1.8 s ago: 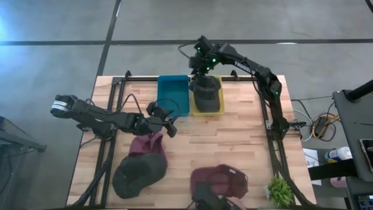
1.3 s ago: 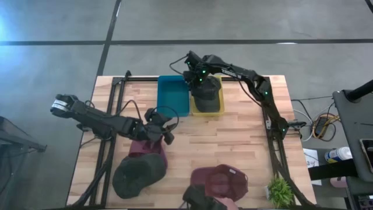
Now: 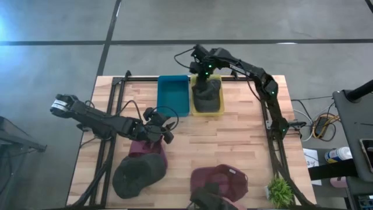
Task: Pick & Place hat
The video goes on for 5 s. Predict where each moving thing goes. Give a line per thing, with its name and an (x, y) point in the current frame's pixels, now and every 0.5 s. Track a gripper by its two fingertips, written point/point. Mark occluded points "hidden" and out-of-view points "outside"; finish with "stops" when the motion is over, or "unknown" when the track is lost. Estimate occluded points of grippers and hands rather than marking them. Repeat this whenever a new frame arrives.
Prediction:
maroon cap: (148, 151) (148, 151) (148, 151) (148, 151) (149, 149) (155, 135) (165, 120) (168, 124) (164, 135) (165, 129) (162, 125)
black cap: (138, 174) (138, 174) (138, 174) (138, 174) (138, 176) (140, 170) (144, 164) stops
robot's left gripper: (171, 117)/(174, 121) (161, 130)/(163, 136) (151, 141)/(152, 147) (143, 156)/(144, 162) (141, 162)/(142, 168) (144, 162)/(145, 168) (152, 138)/(154, 145) (153, 124)/(156, 130) (163, 122)/(166, 128) (163, 121)/(165, 127) (161, 118)/(163, 124)
robot's right gripper: (196, 83)/(197, 80) (198, 105)/(199, 101) (188, 142)/(189, 140) (167, 158)/(169, 156) (158, 158)/(162, 156) (162, 136)/(162, 136) (178, 109)/(178, 109) (184, 122)/(184, 122) (178, 131)/(178, 130) (179, 125)/(179, 125) (174, 121)/(174, 121)

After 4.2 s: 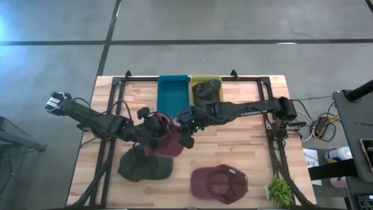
maroon cap: (164, 136) (166, 124) (160, 126) (161, 122) (164, 118) (171, 123) (178, 131) (186, 138) stops
robot's left gripper: (164, 122)/(166, 128) (162, 118)/(165, 125) (161, 117)/(164, 123) (159, 117)/(162, 122) (157, 117)/(160, 123) (136, 116)/(140, 122) (149, 134)/(151, 139) (152, 137)/(154, 142) stops
robot's right gripper: (177, 130)/(177, 130) (180, 120)/(180, 120) (172, 122)/(172, 122) (175, 121)/(175, 121) (178, 111)/(179, 111) (185, 126)/(185, 126) (196, 138)/(196, 137) (197, 125)/(200, 118) (194, 145)/(195, 137) (184, 152)/(185, 145) (182, 158)/(183, 148)

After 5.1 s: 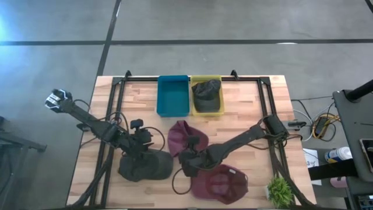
maroon cap: (187, 140) (188, 138) (187, 137) (182, 139) (177, 125) (170, 101) (165, 86) (169, 90) (173, 92) (171, 99) (173, 102)
teal bin: (173, 96) (173, 96) (173, 96) (173, 95) (172, 95) (172, 95) (171, 95) (171, 95) (171, 95) (168, 98) (167, 103)
robot's left gripper: (153, 137)/(153, 143) (152, 137)/(153, 143) (151, 136)/(153, 142) (153, 137)/(155, 143) (146, 124)/(148, 131) (140, 114)/(143, 121) (139, 110)/(142, 116) (139, 111)/(143, 117) (140, 111)/(143, 117) (141, 112)/(144, 118) (143, 117)/(146, 122)
robot's right gripper: (182, 158)/(183, 147) (180, 154)/(180, 143) (180, 144)/(181, 139) (179, 148)/(179, 147) (167, 105)/(168, 105) (173, 80)/(173, 81) (169, 78)/(169, 78) (171, 81)/(172, 82) (181, 83)/(185, 85) (177, 95)/(180, 96) (178, 96)/(182, 95)

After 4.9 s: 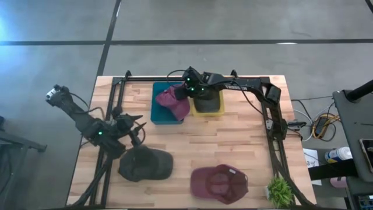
maroon cap: (174, 101) (170, 104) (170, 107) (170, 109) (170, 109) (170, 109) (170, 109) (175, 112) stops
teal bin: (168, 103) (165, 105) (163, 107) (163, 108) (163, 109) (163, 109) (164, 109) (171, 111) stops
robot's left gripper: (143, 116)/(146, 122) (138, 120)/(142, 124) (146, 127)/(149, 131) (149, 127)/(152, 133) (147, 122)/(149, 127) (148, 120)/(150, 125) (143, 120)/(146, 125) (152, 124)/(155, 129) (158, 125)/(160, 129) stops
robot's right gripper: (179, 96)/(183, 95) (176, 99)/(180, 99) (174, 100)/(178, 99) (176, 103)/(180, 102) (175, 104)/(179, 103) (176, 103)/(179, 102) (176, 103)/(180, 102) (178, 105)/(182, 103) (181, 106)/(188, 100) (196, 107)/(198, 96) (199, 118)/(198, 110)

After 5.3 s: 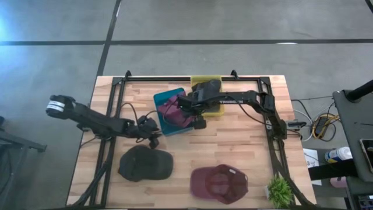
teal bin: (174, 111) (175, 111) (177, 112) (179, 112) (179, 112) (180, 111) (180, 109) stops
robot's left gripper: (159, 130)/(161, 134) (168, 132)/(170, 136) (173, 133)/(175, 137) (165, 129)/(167, 134) (157, 124)/(160, 128) (151, 117)/(154, 121) (151, 117)/(154, 121) (151, 120)/(154, 124) (153, 128)/(155, 132) (161, 147)/(160, 153) (179, 164)/(178, 170)
robot's right gripper: (195, 118)/(193, 110) (190, 123)/(189, 117) (189, 124)/(188, 120) (190, 118)/(189, 114) (178, 114)/(177, 109) (168, 116)/(168, 112) (169, 107)/(169, 102) (184, 110)/(184, 105) (198, 137)/(199, 132) (211, 167)/(212, 161) (231, 174)/(232, 168)

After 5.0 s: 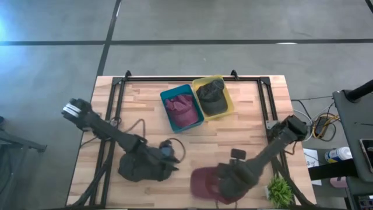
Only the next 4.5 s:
maroon cap with white label: (220, 184) (220, 184) (220, 184) (215, 182) (207, 178) (204, 176) (202, 177) stops
robot's left gripper: (179, 164)/(178, 170) (198, 180)/(198, 186) (199, 183)/(199, 189) (198, 179)/(198, 185) (200, 177)/(201, 184) (190, 178)/(191, 184) (187, 163)/(189, 170) (186, 155)/(187, 161) (188, 159)/(189, 165) (188, 167)/(188, 171)
robot's right gripper: (231, 174)/(232, 168) (253, 183)/(255, 178) (257, 185)/(259, 180) (235, 182)/(235, 178) (212, 179)/(212, 176) (228, 163)/(228, 160) (225, 163)/(227, 159) (222, 174)/(225, 167) stops

